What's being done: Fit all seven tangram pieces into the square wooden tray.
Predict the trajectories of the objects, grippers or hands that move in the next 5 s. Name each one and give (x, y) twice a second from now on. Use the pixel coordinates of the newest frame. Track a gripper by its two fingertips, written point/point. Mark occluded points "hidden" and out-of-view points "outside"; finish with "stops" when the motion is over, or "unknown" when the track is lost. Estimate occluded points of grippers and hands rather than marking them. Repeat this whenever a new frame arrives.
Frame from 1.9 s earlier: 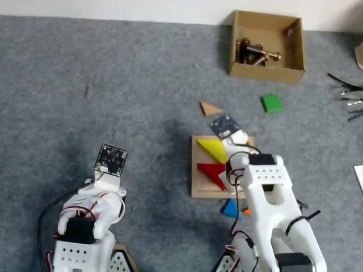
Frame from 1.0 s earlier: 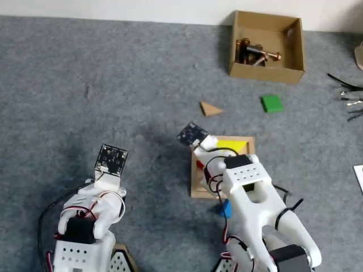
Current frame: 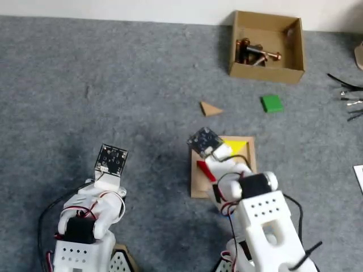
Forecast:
right gripper: (226, 182)/(233, 178) (230, 192)/(236, 186) (230, 190)/(236, 185) (225, 178)/(231, 174) (222, 180)/(228, 175) (223, 183)/(229, 178) (222, 185)/(229, 179) (222, 185)/(228, 179) (222, 184)/(228, 179) (222, 184)/(228, 179) (221, 181)/(228, 176)

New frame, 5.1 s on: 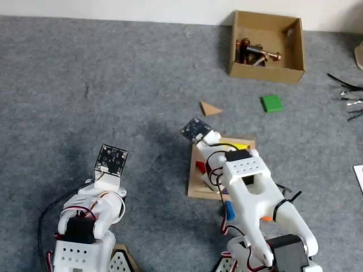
square wooden tray: (222, 168) (222, 168) (221, 169) (221, 169) (221, 169) (221, 169) (221, 170) (221, 171) (221, 173) stops
large red triangle: (221, 174) (221, 175) (220, 176) (220, 176) (220, 176) (220, 176) (220, 177) (220, 178) (219, 180) stops
large yellow triangle: (223, 151) (223, 151) hidden hidden (223, 152) (223, 152) (223, 153) (223, 154) (221, 156) stops
small blue triangle: (231, 211) (231, 212) (231, 212) (231, 212) (231, 212) (231, 212) (231, 213) (232, 214) (235, 216) (237, 218) (237, 218)
right gripper: (221, 181)/(227, 176) (220, 179)/(226, 174) (218, 176)/(225, 171) (219, 177)/(225, 172) (219, 181)/(226, 177) (217, 183)/(223, 178) (216, 185)/(223, 181) (216, 187)/(223, 183) (216, 189)/(223, 185) stops

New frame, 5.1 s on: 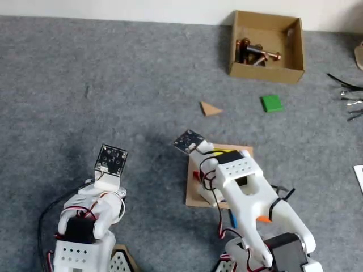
right gripper: (216, 192)/(223, 187) (216, 191)/(222, 186) (215, 190)/(222, 185) (214, 187)/(221, 183) (214, 188)/(221, 184) (215, 189)/(221, 185) (215, 190)/(222, 185) (214, 189)/(221, 185) (214, 188)/(221, 183) (213, 187)/(220, 182) (211, 183)/(218, 178)

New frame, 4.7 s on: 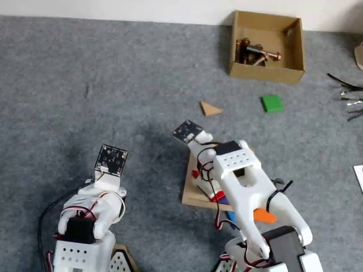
large red triangle: (217, 184) (217, 182) (222, 179) (225, 180) (225, 180) (225, 180) (225, 180) (225, 180) (225, 180) stops
right gripper: (213, 186)/(220, 182) (210, 181)/(217, 176) (211, 180)/(218, 175) (223, 187)/(230, 182) (227, 188)/(235, 183) (234, 185)/(244, 181) (234, 189)/(244, 186) (232, 189)/(244, 186) (230, 188)/(242, 186) (227, 186)/(240, 187) (226, 183)/(239, 185)

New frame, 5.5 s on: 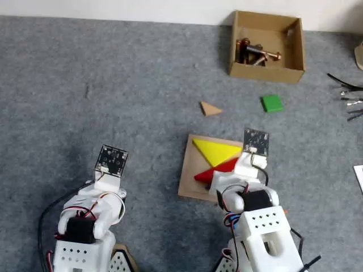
large red triangle: (220, 174) (223, 171) (227, 169) (229, 168) (229, 168) (229, 168) (229, 168) (228, 169) (226, 169) (228, 168) (229, 168)
right gripper: (225, 180)/(239, 181) (230, 178)/(243, 180) (233, 177)/(246, 180) (235, 178)/(248, 181) (237, 177)/(250, 181) (232, 175)/(245, 180) (230, 173)/(242, 180) (227, 175)/(240, 181) (223, 177)/(236, 182) (223, 175)/(238, 180) (226, 173)/(242, 178)

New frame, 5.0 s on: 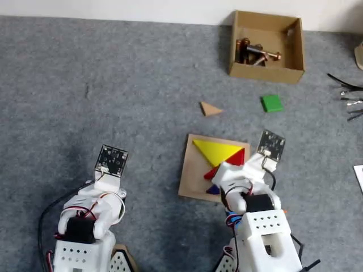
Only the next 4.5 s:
large red triangle: (229, 168) (229, 169) (229, 169) (230, 170) (232, 172) (233, 173) (233, 173) (231, 173) (218, 171) (205, 169)
purple triangle: (223, 188) (223, 188) (223, 188) (223, 188) (226, 189) (230, 189) (231, 189) (232, 190) hidden hidden
right gripper: (226, 173)/(242, 178) (224, 170)/(242, 177) (222, 168)/(242, 176) (222, 167)/(242, 175) (227, 170)/(245, 177) (233, 173)/(248, 179) (233, 173)/(248, 178) (230, 172)/(245, 175) (217, 173)/(234, 174) (205, 174)/(223, 173)

